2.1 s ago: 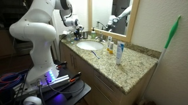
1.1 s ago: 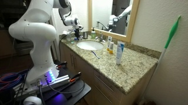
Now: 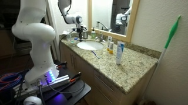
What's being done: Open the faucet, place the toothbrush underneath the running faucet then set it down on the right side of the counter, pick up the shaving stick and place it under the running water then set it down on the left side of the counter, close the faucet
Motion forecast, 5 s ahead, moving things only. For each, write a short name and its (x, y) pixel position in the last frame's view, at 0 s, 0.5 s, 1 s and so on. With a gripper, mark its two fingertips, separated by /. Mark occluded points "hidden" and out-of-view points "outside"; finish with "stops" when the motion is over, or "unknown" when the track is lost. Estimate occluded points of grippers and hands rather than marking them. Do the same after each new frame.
blue razor: (81, 41) (89, 41) (90, 42) (91, 42) (92, 41) (92, 41) (89, 41) (85, 40) (81, 40) (79, 39) (78, 40)
gripper: (81, 41)/(81, 41) (89, 41)/(89, 41) (90, 43)/(90, 42) (92, 42)/(92, 42) (92, 42)/(92, 42) (92, 42)/(92, 41) (87, 41)/(87, 40) (84, 40)/(84, 40) (80, 39)/(79, 39) (79, 39)/(78, 38) (77, 40)/(77, 39)

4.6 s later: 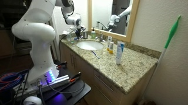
gripper: (79, 39)/(78, 39) (77, 40)/(77, 39) (79, 39)/(76, 37) (80, 33)/(78, 31) (81, 34)/(78, 33) (87, 29)/(86, 27) (91, 28)/(89, 26) (96, 26)/(94, 23) (99, 30)/(96, 27) (100, 31)/(96, 28) (100, 32)/(96, 30)

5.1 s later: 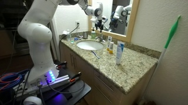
gripper: (101, 32)/(97, 30) (101, 33)/(99, 32) (101, 33)/(99, 32) (96, 33)/(95, 33) (97, 33)/(95, 32) (101, 32)/(98, 31) (101, 33)/(97, 31) (99, 35)/(97, 34) (100, 35)/(98, 33) (100, 34)/(98, 34) (98, 36)/(97, 35)

